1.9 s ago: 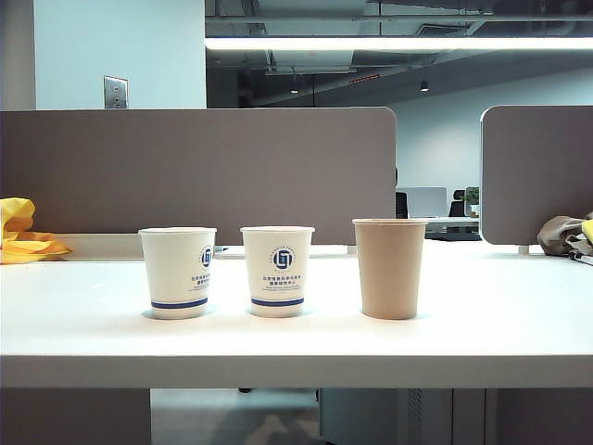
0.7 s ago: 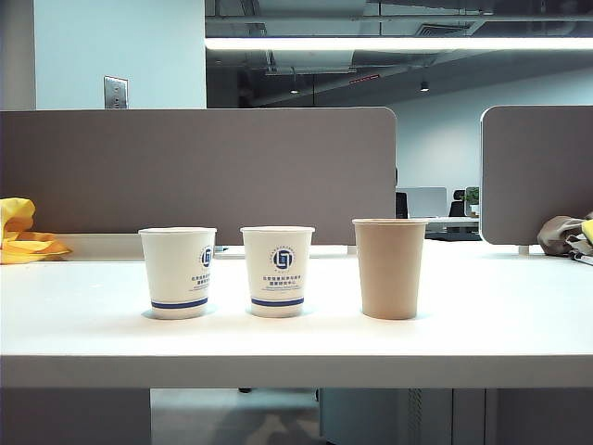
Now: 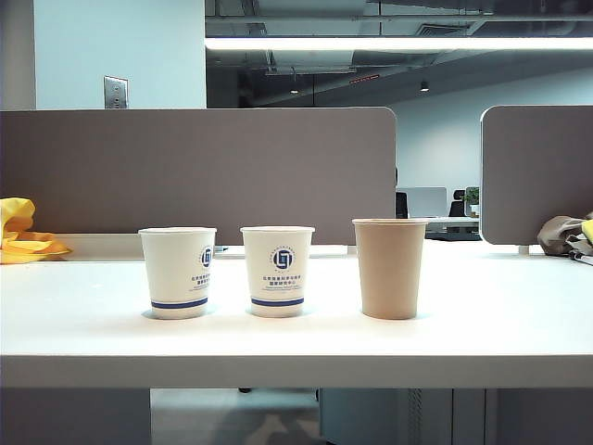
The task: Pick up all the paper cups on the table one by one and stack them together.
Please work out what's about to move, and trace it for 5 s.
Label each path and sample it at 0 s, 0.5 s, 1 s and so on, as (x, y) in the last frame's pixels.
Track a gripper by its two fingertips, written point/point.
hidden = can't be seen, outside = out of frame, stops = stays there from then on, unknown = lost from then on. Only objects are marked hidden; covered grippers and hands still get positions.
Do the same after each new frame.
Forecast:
white paper cup with blue logo: (178, 272) (178, 272) (178, 272) (178, 272) (178, 272) (178, 272) (178, 272) (178, 272) (179, 273) (201, 267) (202, 230)
left gripper: outside outside outside outside outside (132, 135)/(122, 143) (145, 190)/(126, 203) (151, 221)/(129, 237) (153, 232)/(141, 243) (174, 241)/(166, 250) (167, 212)/(160, 222)
right gripper: outside outside outside outside outside (447, 136)/(469, 152) (454, 85)/(476, 103) (455, 46)/(475, 67) (449, 45)/(468, 68) (449, 52)/(469, 75) (449, 52)/(470, 75)

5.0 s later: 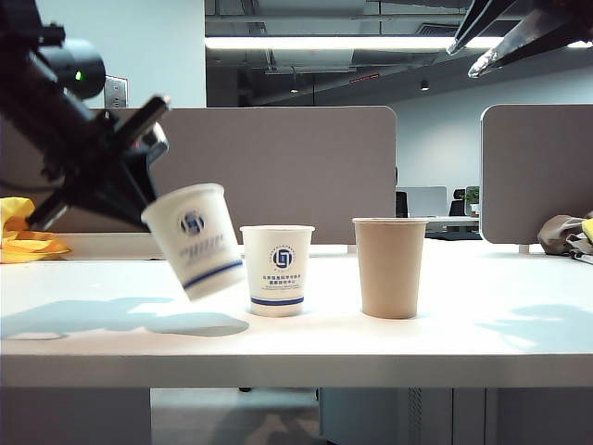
white paper cup with blue logo: (196, 239) (299, 76) (361, 119) (373, 169) (384, 219) (391, 251) (392, 251) (393, 251) (393, 251) (393, 251) (393, 256)
left gripper: (161, 221)/(155, 231) (258, 67)/(253, 75) (323, 109)/(318, 117) (329, 132)/(324, 138) (334, 152)/(328, 157) (335, 162)/(328, 167) (289, 45)/(275, 61) (212, 21)/(193, 37) (193, 11)/(174, 27) (174, 6)/(155, 22) (172, 3)/(153, 18)
right gripper: (449, 52)/(470, 75) (449, 52)/(469, 74) (464, 2)/(479, 24) (465, 0)/(480, 18) (466, 0)/(482, 14) (464, 2)/(480, 14) (378, 64)/(397, 82) (327, 123)/(347, 137) (314, 160)/(333, 173) (299, 185)/(319, 198) (294, 211)/(315, 224)

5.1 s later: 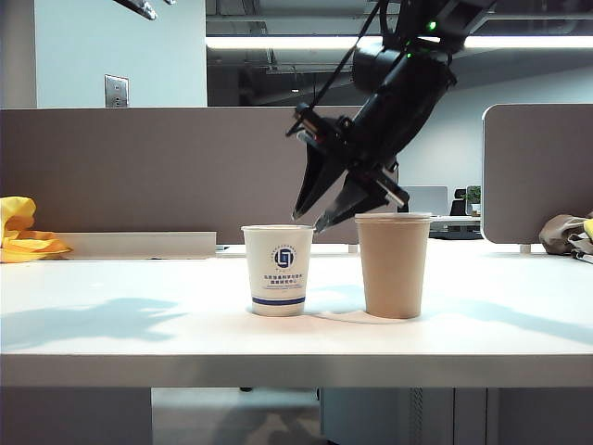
white paper cup with blue logo: (277, 270) (271, 254) (295, 195) (370, 151) (384, 159) (393, 174) (395, 237) (396, 244) stops
left gripper: (173, 2)/(154, 18) (173, 2)/(154, 18) (179, 4)/(161, 21) (201, 6)/(184, 24) (202, 6)/(186, 24) (203, 6)/(186, 23) (203, 6)/(186, 23) (201, 7)/(183, 24) outside outside outside
right gripper: (294, 219)/(314, 232) (301, 224)/(308, 230) (324, 165)/(330, 170) (391, 111)/(398, 113) (405, 119)/(411, 120) (411, 134)/(418, 135) (400, 141)/(418, 144) (397, 133)/(418, 137) outside outside outside

